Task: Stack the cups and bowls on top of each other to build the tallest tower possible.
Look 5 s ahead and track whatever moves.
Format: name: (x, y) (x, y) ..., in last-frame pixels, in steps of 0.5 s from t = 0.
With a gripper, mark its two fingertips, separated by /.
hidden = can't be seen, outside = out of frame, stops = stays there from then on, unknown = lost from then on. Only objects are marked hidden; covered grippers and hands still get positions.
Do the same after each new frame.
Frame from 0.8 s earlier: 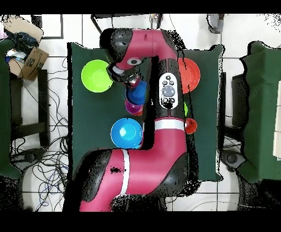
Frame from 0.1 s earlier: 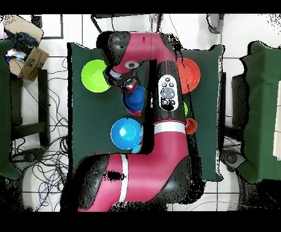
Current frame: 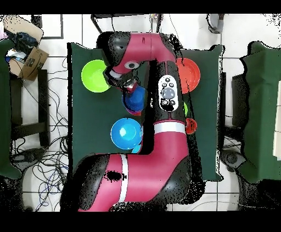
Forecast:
dark blue bowl: (135, 98) (137, 99) (138, 98) (139, 99) (137, 105) (135, 108) (135, 107) (135, 106) (135, 106) stops
gripper: (127, 94)/(127, 94) (129, 94)/(129, 94) (131, 92)/(131, 92) (131, 94)/(131, 94) (130, 101)/(130, 101) (127, 104)/(127, 104) (128, 102)/(128, 102) (128, 102)/(128, 102) (128, 102)/(128, 102) (126, 102)/(130, 104) (125, 99)/(132, 102)

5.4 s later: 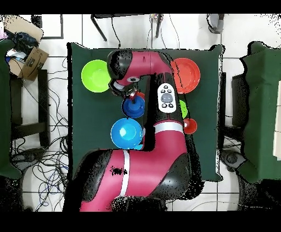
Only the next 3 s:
gripper: (125, 97)/(132, 101) (125, 97)/(132, 101) (125, 96)/(133, 100) (125, 93)/(133, 97) (125, 89)/(133, 93) (125, 80)/(134, 85) (128, 59)/(137, 64)

